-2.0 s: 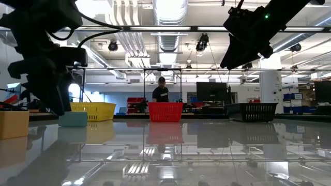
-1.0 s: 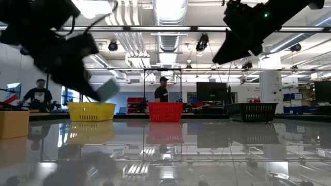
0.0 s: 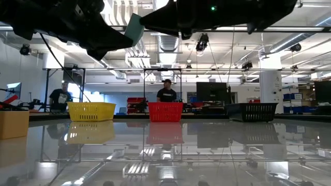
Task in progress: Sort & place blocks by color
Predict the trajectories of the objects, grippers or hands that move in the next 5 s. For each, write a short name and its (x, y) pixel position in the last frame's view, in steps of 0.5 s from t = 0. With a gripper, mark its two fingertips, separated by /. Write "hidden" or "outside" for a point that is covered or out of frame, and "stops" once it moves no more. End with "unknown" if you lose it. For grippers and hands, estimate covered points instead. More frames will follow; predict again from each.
teal block: (134, 31) (134, 32) (168, 47) (201, 63) (228, 76) hidden hidden hidden hidden hidden hidden
robot's left gripper: (131, 43)/(131, 42) (132, 41)/(132, 41) (132, 43)/(132, 41) (127, 61)/(124, 56) (123, 69)/(122, 64) (123, 69)/(123, 64) (114, 76)/(114, 68) (53, 78)/(30, 68) (34, 111)/(2, 110) (26, 98)/outside (20, 116)/outside
robot's right gripper: (145, 22)/(148, 25) (134, 19)/(138, 22) (135, 19)/(136, 20) (147, 42)/(148, 42) (236, 77)/(237, 77) (247, 90)/(250, 89) (235, 83)/(239, 82) (222, 64)/(225, 64) stops

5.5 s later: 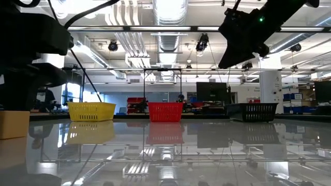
orange block: (12, 125) (66, 78) (120, 32) (145, 6) (144, 5) (145, 6) (145, 13) (147, 25) (158, 58) (167, 85) hidden
robot's left gripper: (15, 126)/outside (105, 80)/(99, 82) (149, 14)/(148, 9) (149, 13)/(148, 3) (143, 7)/outside (149, 6)/outside (150, 13)/outside (151, 24)/(150, 1) (126, 49)/(128, 40) (119, 46)/(122, 38) (119, 47)/(122, 35)
robot's right gripper: (222, 65)/(225, 65) (202, 53)/(205, 56) (189, 17)/(189, 24) (162, 13)/(164, 12) (154, 1)/outside (144, 4)/outside (145, 7)/(148, 3) (148, 24)/(150, 22) (162, 51)/(164, 50) (170, 90)/(173, 91) (171, 85)/(176, 86)

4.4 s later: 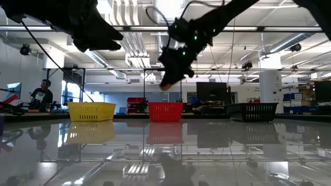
robot's left gripper: (119, 46)/(122, 38) (120, 46)/(122, 37) (111, 67)/(114, 54) (107, 82)/(112, 78) (107, 78)/(110, 74) (103, 54)/(106, 47) (102, 41)/(106, 33) (102, 44)/(105, 36) stops
robot's right gripper: (167, 83)/(170, 84) (169, 89)/(175, 90) (174, 73)/(177, 75) (237, 58)/(240, 64) outside outside outside outside outside outside outside

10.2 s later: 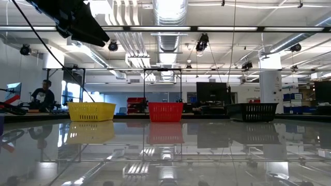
robot's left gripper: (103, 44)/(108, 39) (103, 44)/(108, 40) (104, 44)/(108, 40) (104, 44)/(108, 40) (104, 45)/(108, 41) (104, 44)/(108, 40) (105, 44)/(109, 40) (105, 44)/(109, 40) (105, 44)/(109, 40) (104, 44)/(110, 39) (92, 58)/(97, 47)
robot's right gripper: outside outside outside outside outside outside (285, 38)/(275, 42) (175, 61)/(175, 60) (164, 85)/(167, 85) (162, 85)/(167, 86) (160, 60)/(162, 61)

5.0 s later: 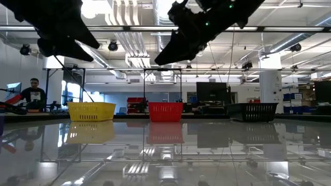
purple block: (1, 126) (1, 126) (1, 126) (1, 126) (4, 127) (11, 131) stops
purple block: hidden hidden hidden hidden hidden hidden hidden (24, 76) (85, 80) (90, 97) hidden
robot's left gripper: (92, 58)/(97, 47) (58, 83)/(62, 72) outside outside outside outside outside (28, 80)/(29, 79) (87, 82)/(88, 82) (90, 97)/(92, 98) (91, 93)/(96, 93)
robot's right gripper: (160, 60)/(162, 61) (168, 26)/(169, 27) (185, 17)/(185, 17) (185, 17)/(185, 17) (185, 17)/(186, 18) (186, 18)/(186, 18) (188, 22)/(188, 23) (199, 20)/(199, 21) (210, 11)/(209, 12) (211, 13)/(210, 14) (213, 17)/(212, 18)

